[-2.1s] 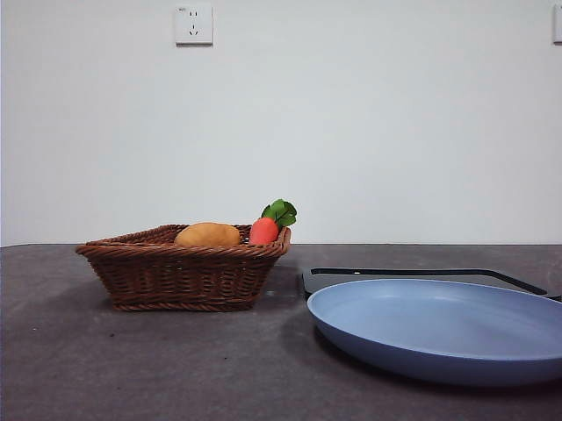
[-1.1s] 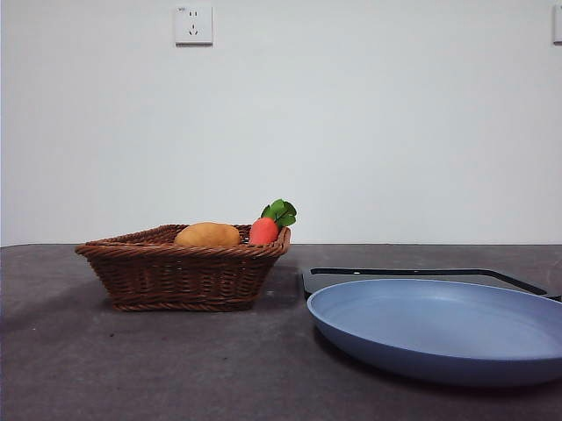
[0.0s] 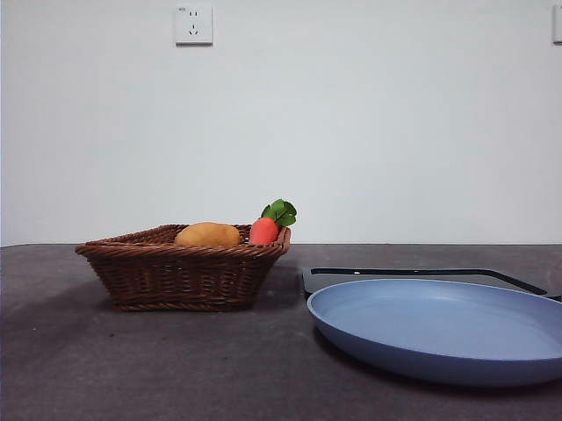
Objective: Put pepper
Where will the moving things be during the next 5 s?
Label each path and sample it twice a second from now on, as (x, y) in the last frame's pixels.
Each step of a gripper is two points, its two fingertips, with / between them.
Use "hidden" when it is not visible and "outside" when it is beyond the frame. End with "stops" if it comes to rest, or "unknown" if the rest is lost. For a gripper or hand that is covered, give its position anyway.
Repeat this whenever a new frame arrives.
blue plate: (457, 332) (457, 332) (457, 332) (457, 332) (452, 275) (447, 147) (446, 56) (446, 56) (446, 56) (446, 57) (428, 148)
green pepper: hidden hidden hidden hidden hidden hidden hidden hidden hidden (185, 210) (220, 101)
left gripper: outside outside outside outside outside (74, 123)/(114, 101) (152, 230)/(191, 228) (156, 272)/(192, 271) (161, 269)/(187, 269) (157, 223)/(183, 226) (181, 104)/(218, 112)
right gripper: outside outside (526, 279)/(560, 284) (532, 312)/(560, 322) (537, 262)/(546, 270) (543, 134)/(550, 142) (548, 47)/(554, 55) (548, 47)/(554, 55) (548, 47)/(554, 55) (548, 47)/(554, 55) (515, 138)/(522, 145)

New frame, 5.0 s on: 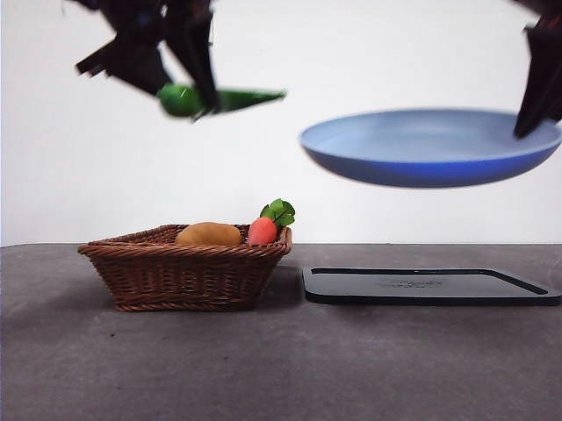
blue plate: (431, 147) (361, 174) (368, 185) (382, 188) (417, 221) (410, 268) stops
green pepper: (216, 100) (322, 138) (333, 172) (342, 172) (392, 210) (391, 259) stops
left gripper: (177, 103)/(213, 111) (279, 145)/(320, 150) (280, 177)/(329, 177) (275, 119)/(314, 100) outside outside outside outside outside outside outside
right gripper: (518, 137)/(525, 144) (452, 172)/(459, 178) (460, 178)/(467, 184) (474, 179)/(481, 185) (498, 218)/(505, 223) (481, 262)/(493, 269) (481, 198)/(507, 211) (501, 2)/(530, 20) outside outside outside

